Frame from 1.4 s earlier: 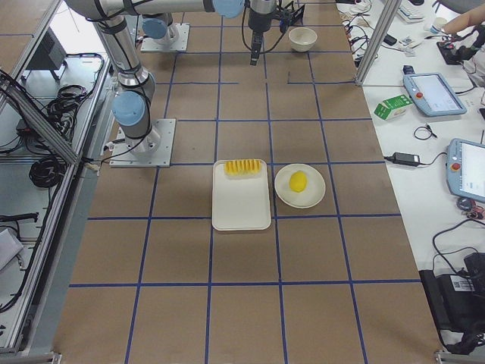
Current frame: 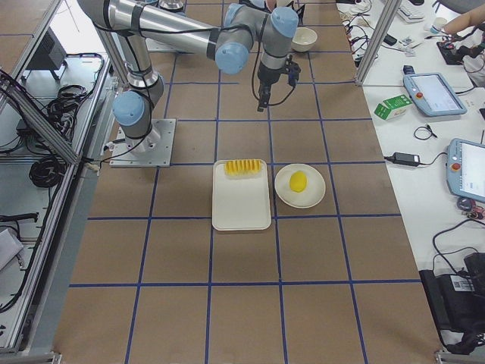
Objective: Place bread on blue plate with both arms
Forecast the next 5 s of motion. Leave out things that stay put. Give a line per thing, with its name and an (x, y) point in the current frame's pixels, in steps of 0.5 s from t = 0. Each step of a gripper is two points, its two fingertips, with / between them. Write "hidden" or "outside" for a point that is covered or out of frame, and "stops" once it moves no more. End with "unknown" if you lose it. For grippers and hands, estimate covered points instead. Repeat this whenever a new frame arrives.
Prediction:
yellow ridged bread: (242, 167) (242, 167) (242, 167) (243, 165) (245, 160) (247, 155) (254, 127) (261, 99) (268, 71) stops
blue plate: hidden hidden (258, 2) (255, 1) (251, 1) (247, 1) (252, 21) (257, 42) (261, 63) (264, 71) (267, 78)
right gripper: (260, 111)/(262, 106) (257, 136)/(259, 130) (254, 161)/(255, 154) (254, 170)/(255, 163) (255, 164)/(256, 157) (257, 158)/(258, 152) (263, 129)/(264, 124) (269, 101)/(269, 96) (274, 73)/(275, 68) stops
left gripper: outside outside outside outside outside outside outside outside (261, 55)/(261, 52) (264, 62)/(264, 59) (266, 69)/(266, 66)

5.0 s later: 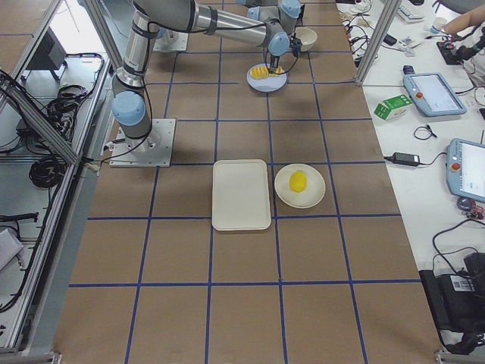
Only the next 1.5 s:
left gripper: (266, 69)/(266, 66) (266, 66)/(266, 62) (266, 57)/(266, 53) (266, 46)/(266, 42)

